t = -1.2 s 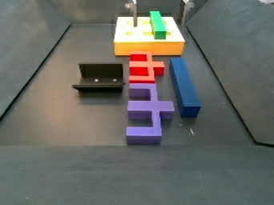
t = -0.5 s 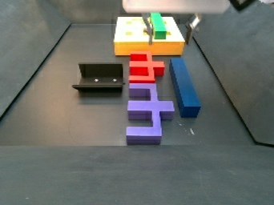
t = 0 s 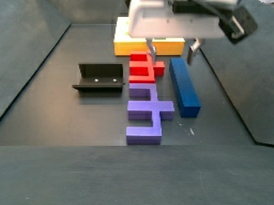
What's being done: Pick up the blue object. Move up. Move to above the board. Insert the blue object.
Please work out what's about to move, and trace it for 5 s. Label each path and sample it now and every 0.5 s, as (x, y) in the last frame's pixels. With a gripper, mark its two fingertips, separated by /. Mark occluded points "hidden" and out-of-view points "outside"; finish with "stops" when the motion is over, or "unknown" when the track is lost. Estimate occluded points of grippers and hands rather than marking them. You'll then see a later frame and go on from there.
long blue block: (185, 87) (185, 87) (187, 87) (188, 87) (188, 87) (189, 88) (193, 74) (220, 33) (244, 1) hidden hidden
gripper: (154, 64)/(187, 63) (165, 76)/(197, 75) (169, 81)/(200, 80) (178, 82)/(192, 81) (178, 81)/(192, 80) (178, 81)/(192, 80) (183, 69)/(198, 68) (195, 21)/(213, 20) outside outside outside

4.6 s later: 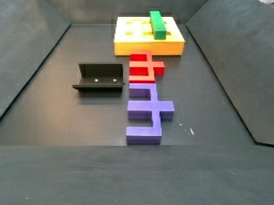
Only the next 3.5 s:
long blue block: hidden hidden hidden (140, 0) (134, 6) (139, 20) (139, 22) (139, 24)
gripper: outside outside outside outside outside/(139, 0) (132, 15)/(143, 15) (131, 20)/(141, 20) (133, 20)/(143, 21)

